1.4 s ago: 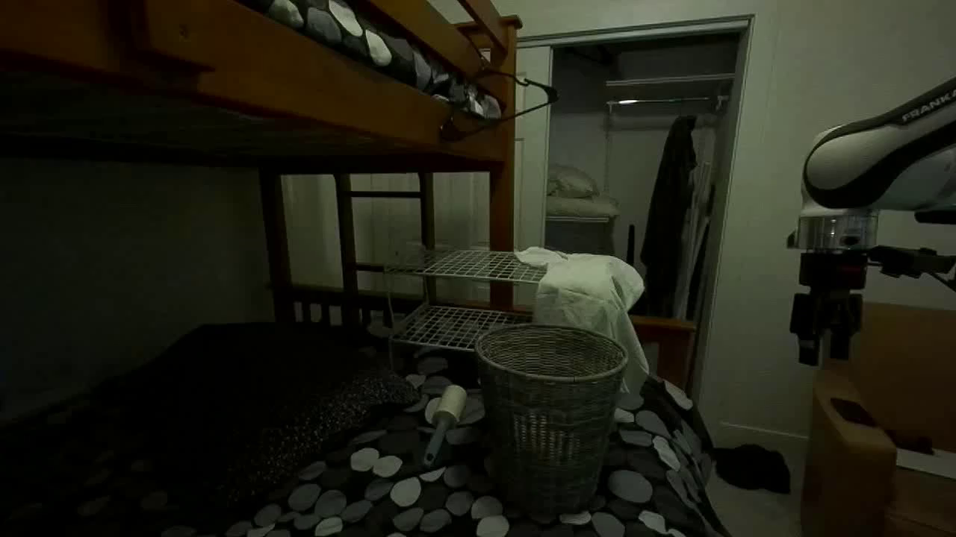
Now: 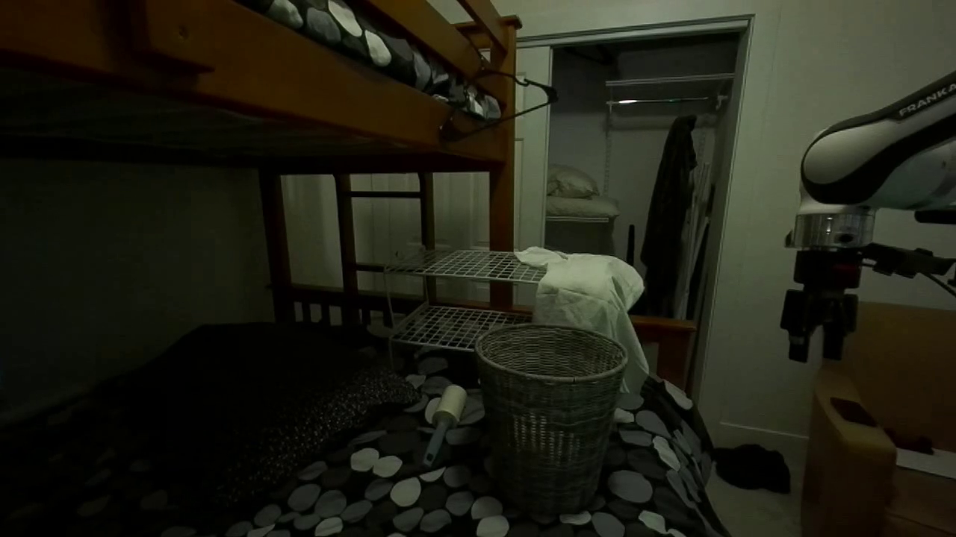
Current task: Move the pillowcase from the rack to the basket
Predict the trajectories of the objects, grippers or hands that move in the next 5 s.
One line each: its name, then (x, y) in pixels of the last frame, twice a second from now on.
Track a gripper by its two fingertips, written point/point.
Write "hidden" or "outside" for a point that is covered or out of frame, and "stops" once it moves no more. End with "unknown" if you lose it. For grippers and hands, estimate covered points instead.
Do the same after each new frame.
gripper: (829, 359)/(798, 362) (716, 294)/(676, 275) (665, 254)/(630, 236) (655, 258)/(621, 242) (626, 281)/(591, 264) (608, 284)/(590, 276) (610, 281)/(604, 279) (611, 263)/(609, 263) (617, 255)/(612, 253) (621, 270)/(595, 260) (620, 274)/(596, 264)

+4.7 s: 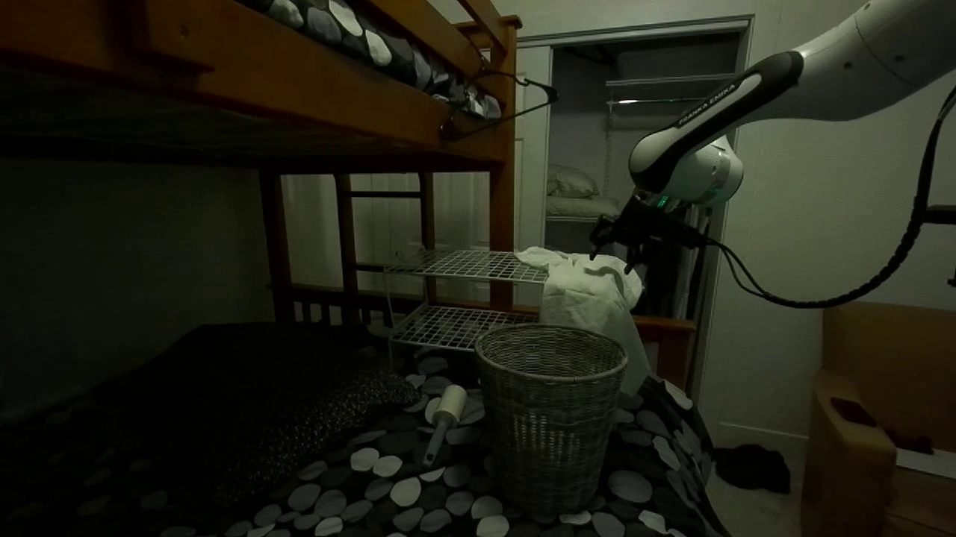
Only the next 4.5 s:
white pillowcase: (596, 312) (596, 312) (596, 309) (602, 284) (616, 236) (629, 188) (606, 220) (575, 272) (555, 320) (553, 364)
gripper: (624, 272)/(592, 260) (617, 274)/(599, 267) (609, 272)/(606, 270) (609, 249)/(608, 249) (608, 179)/(607, 178) (639, 78)/(638, 77) (613, 102)/(612, 100) (568, 157)/(567, 156) (545, 212)/(545, 212) (552, 239)/(547, 238)

